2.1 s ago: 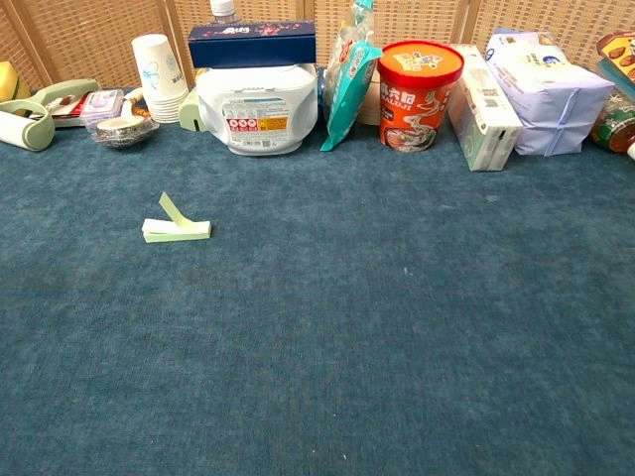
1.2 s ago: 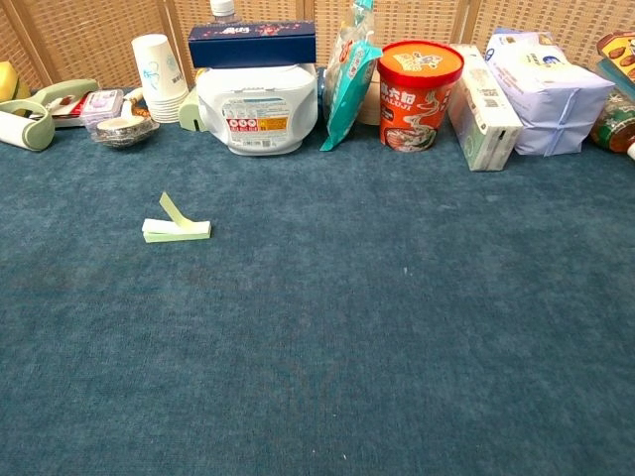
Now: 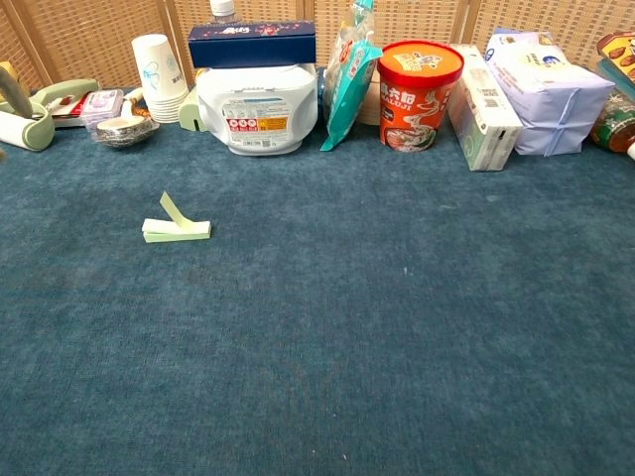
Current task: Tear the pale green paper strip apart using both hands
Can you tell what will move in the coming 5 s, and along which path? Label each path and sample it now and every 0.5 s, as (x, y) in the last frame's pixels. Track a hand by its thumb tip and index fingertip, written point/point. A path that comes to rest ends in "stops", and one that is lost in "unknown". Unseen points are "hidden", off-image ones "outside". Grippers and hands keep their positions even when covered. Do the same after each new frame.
pale green sticky note pad: (177, 230) (177, 230) (177, 230) (177, 230) (177, 230) (177, 230) (177, 230) (177, 230) (176, 231) (167, 218) (154, 196)
pale green paper strip: (181, 215) (181, 215) (181, 215) (181, 215) (181, 215) (181, 215) (181, 215) (181, 215) (180, 216) (171, 203) (158, 180)
left robot hand: (3, 155)/(28, 115) (29, 180)/(66, 139) (65, 202)/(92, 166) (111, 227)/(132, 196) (135, 237)/(153, 209) (148, 240)/(163, 216) (153, 242)/(165, 218) (157, 242)/(167, 220) (158, 241)/(166, 221) (148, 226)/(158, 206) (133, 202)/(144, 179)

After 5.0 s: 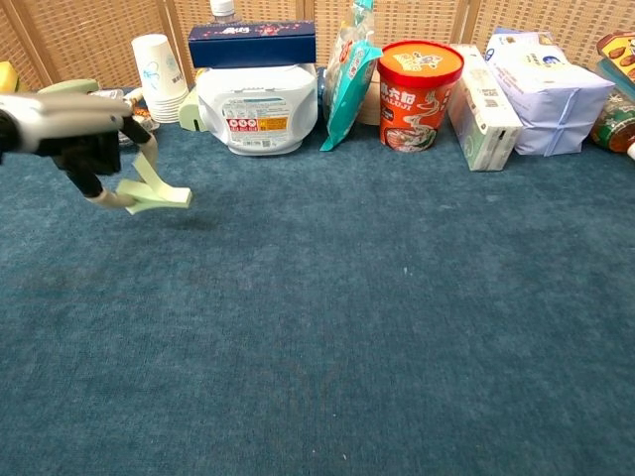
pale green sticky note pad: (154, 196) (88, 148) (55, 111) (76, 101) (121, 110) (165, 120) (199, 132) (225, 133) (248, 133) (263, 137) (274, 141)
pale green paper strip: (158, 180) (89, 129) (48, 82) (65, 69) (114, 81) (163, 96) (201, 110) (229, 113) (253, 114) (270, 119) (283, 123)
left robot hand: (133, 202)/(144, 179) (68, 158)/(84, 128) (29, 119)/(49, 90) (51, 108)/(71, 79) (94, 116)/(121, 86) (135, 124)/(169, 97) (169, 132)/(205, 106) (195, 131)/(232, 107) (218, 131)/(255, 106) (233, 135)/(271, 110) (245, 138)/(283, 113)
right robot hand: outside outside outside (564, 160)/(581, 136) (526, 111)/(519, 90) (526, 95)/(518, 80) (481, 107)/(466, 81) (435, 111)/(416, 75) (400, 117)/(379, 80) (368, 121)/(345, 81) (352, 130)/(328, 86)

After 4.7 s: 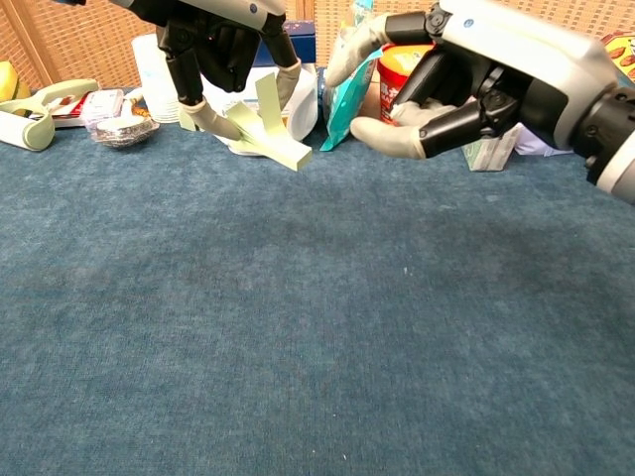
pale green sticky note pad: (268, 139) (279, 143) (288, 144) (292, 145) (297, 147) (299, 145) (298, 149) (300, 149) (300, 145) (300, 144) (303, 149)
pale green paper strip: (275, 121) (288, 125) (296, 127) (301, 129) (304, 132) (307, 130) (308, 133) stops
left robot hand: (238, 136)/(277, 111) (250, 140)/(287, 115) (259, 142)/(296, 117) (263, 143)/(300, 119) (269, 145)/(306, 121) (271, 143)/(308, 118) (270, 147)/(307, 122) (271, 146)/(309, 122) (272, 142)/(308, 119) (272, 142)/(307, 118) (276, 147)/(308, 122)
right robot hand: (353, 125)/(329, 83) (351, 133)/(327, 88) (346, 126)/(316, 92) (348, 123)/(316, 91) (340, 125)/(309, 93) (344, 139)/(313, 104) (353, 136)/(322, 100) (349, 135)/(317, 99) (341, 143)/(307, 106) (338, 147)/(303, 113) (336, 146)/(301, 114)

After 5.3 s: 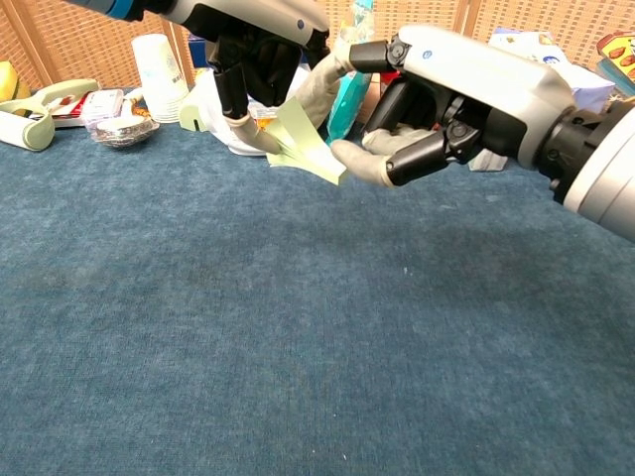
pale green paper strip: (307, 135) (312, 136) (311, 132) (316, 134) (330, 140) (334, 141) (336, 141) (337, 141) (337, 141) (336, 135) (338, 127)
left robot hand: (278, 151)/(307, 125) (275, 152)/(309, 127) (277, 143)/(309, 120) (275, 145)/(302, 123) (276, 146)/(299, 126) (276, 149)/(298, 131) stops
right robot hand: (333, 146)/(299, 110) (340, 150)/(305, 106) (333, 156)/(310, 113) (333, 156)/(303, 125) (337, 152)/(314, 135) (336, 146)/(320, 138) (331, 147)/(325, 139) (329, 151)/(331, 137) (329, 158)/(336, 132) (334, 143)/(340, 125) (341, 121)/(338, 114)

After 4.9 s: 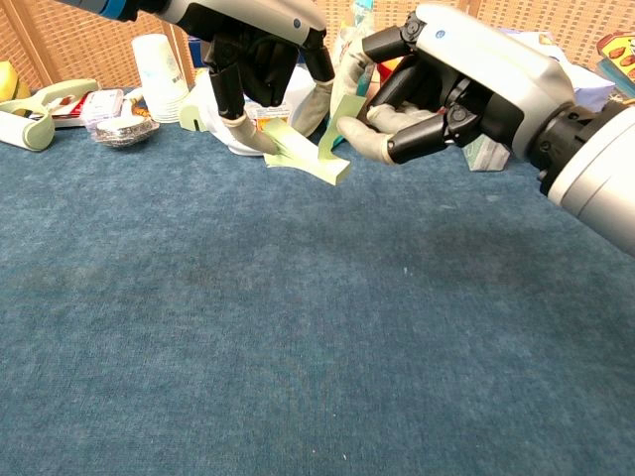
pale green sticky note pad: (304, 153) (301, 153) (293, 153) (277, 155) (227, 151) (192, 163) (199, 168) (216, 189) (209, 245) stops
pale green paper strip: (337, 128) (340, 126) (350, 123) (370, 118) (459, 184) (495, 254) (476, 266) stops
left robot hand: (276, 151)/(299, 135) (274, 152)/(296, 136) (265, 153)/(287, 137) (249, 153)/(272, 136) (203, 151)/(224, 133) (167, 165)/(187, 146) (174, 170)/(192, 151) (193, 174)/(214, 150) (173, 161)/(214, 114) (32, 136)/(72, 78) outside
right robot hand: (340, 122)/(337, 115) (345, 118)/(340, 111) (354, 114)/(351, 106) (375, 105)/(372, 98) (460, 177)/(457, 170) (530, 215)/(501, 204) (569, 201)/(524, 141) (600, 177)/(560, 104) (610, 171)/(574, 99) (631, 153)/(606, 92) outside

